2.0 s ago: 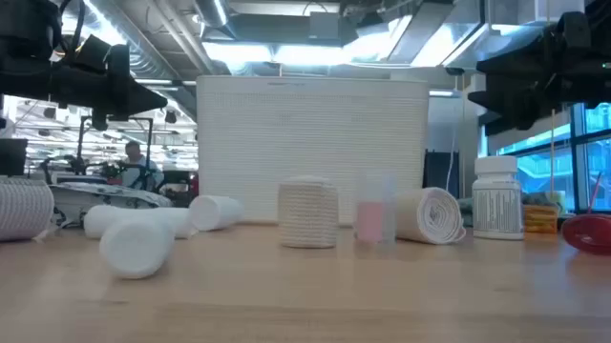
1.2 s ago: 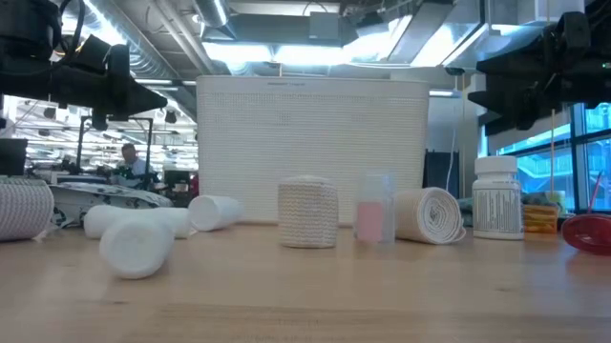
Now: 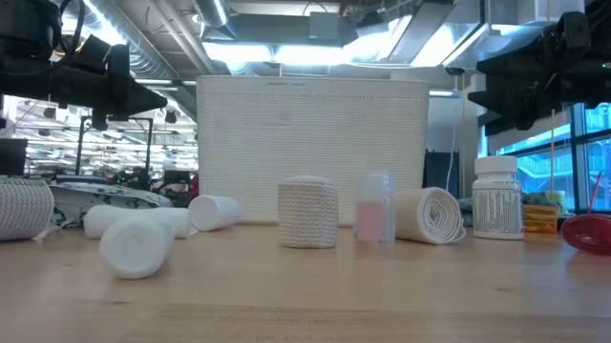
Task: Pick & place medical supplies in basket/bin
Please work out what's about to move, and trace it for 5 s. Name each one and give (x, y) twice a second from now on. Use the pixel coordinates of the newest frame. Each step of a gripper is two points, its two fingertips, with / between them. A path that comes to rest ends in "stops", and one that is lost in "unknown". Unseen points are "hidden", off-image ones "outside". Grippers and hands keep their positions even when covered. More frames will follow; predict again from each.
white pill bottle: (497, 198) (497, 198) (497, 198) (497, 198) (497, 198) (497, 198) (497, 198) (445, 76) (347, 26) hidden hidden
robot's right gripper: (474, 70)/(467, 98) (475, 66)/(467, 96) (476, 12)/(475, 48) (472, 61)/(470, 81) (486, 121)/(481, 131) (486, 157)/(491, 162) (489, 171)/(493, 174) (438, 34)/(440, 60) (354, 15)/(359, 23) (350, 152)/(353, 152) (351, 171)/(355, 170)

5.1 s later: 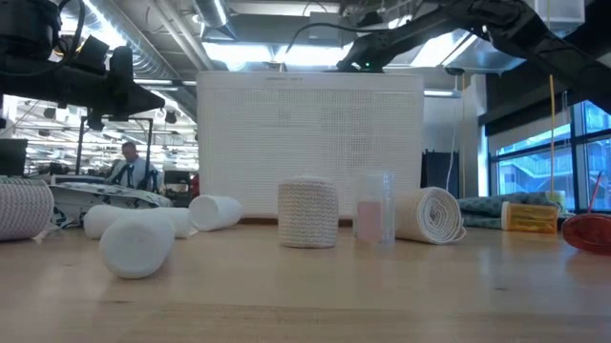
robot's right gripper: (350, 170)/(356, 170) (347, 157)/(354, 157) (339, 82)/(348, 91) (347, 2)/(354, 25) (358, 4)/(358, 4) (357, 2)/(358, 6) outside/(360, 9) outside (483, 18)/(505, 44) (549, 111)/outside (546, 174)/(599, 182)

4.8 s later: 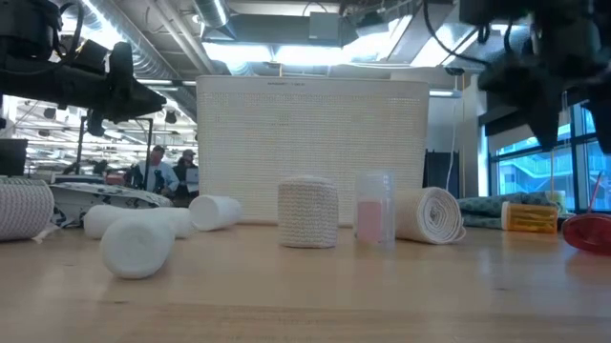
red medicine bottle with white cap: (594, 233) (594, 233) (594, 233) (589, 233) (585, 233) (580, 233) (577, 233) (573, 233) stops
robot's right gripper: (551, 154)/outside (592, 185)/(572, 193) outside/(562, 210) outside/(583, 225) outside/(596, 230) outside/(597, 244) outside/(597, 246) outside/(591, 246) outside/(589, 247) outside/(589, 247) outside/(579, 241)

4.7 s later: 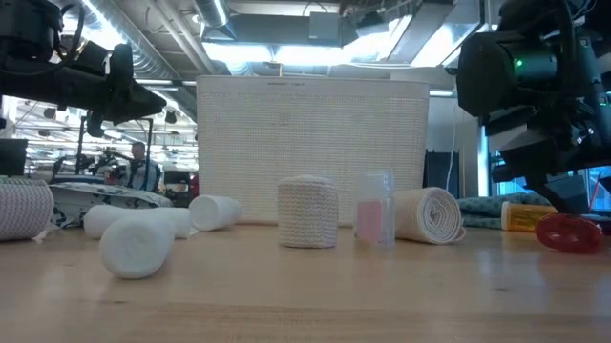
red medicine bottle with white cap: (570, 233) (569, 233) (569, 233) (560, 220) (520, 151) (485, 91) hidden hidden hidden hidden hidden
robot's left gripper: (162, 110)/(166, 105) (162, 110)/(166, 105) (162, 110)/(166, 105) (163, 110)/(166, 105) (163, 110)/(166, 105) (165, 56)/(166, 50) outside outside outside outside outside
robot's right gripper: outside/(591, 247) outside/(573, 239) outside/(566, 239) outside/(574, 240) outside/(591, 232) (485, 63)/(481, 80) outside outside outside outside outside

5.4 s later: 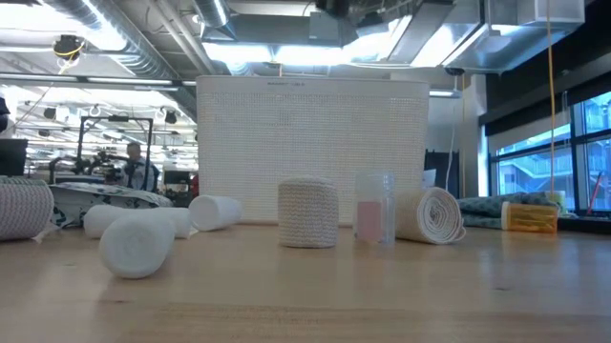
robot's left gripper: outside outside outside outside outside outside outside outside outside outside (253, 19)/(253, 3)
robot's right gripper: outside outside outside outside outside outside outside outside outside outside (327, 35)/(333, 39)

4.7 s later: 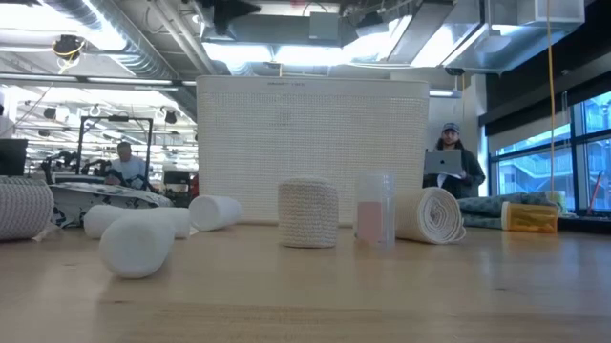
robot's left gripper: (258, 8)/outside (250, 22)/(251, 6) (247, 27)/(248, 12) (247, 27)/(248, 12) (247, 28)/(248, 13) (246, 29)/(247, 14) (246, 29)/(247, 14) (247, 29)/(247, 14) (219, 49)/(223, 39) (169, 82)/(170, 82) (120, 139)/(120, 139)
robot's right gripper: outside (324, 78)/(329, 81) (336, 146)/(339, 146) (336, 160)/(340, 160) (339, 170)/(343, 170) (339, 171)/(343, 170) (336, 170)/(343, 169) (332, 137)/(340, 138) (326, 50)/(333, 57) (335, 9)/(336, 26) (341, 32)/(348, 50)

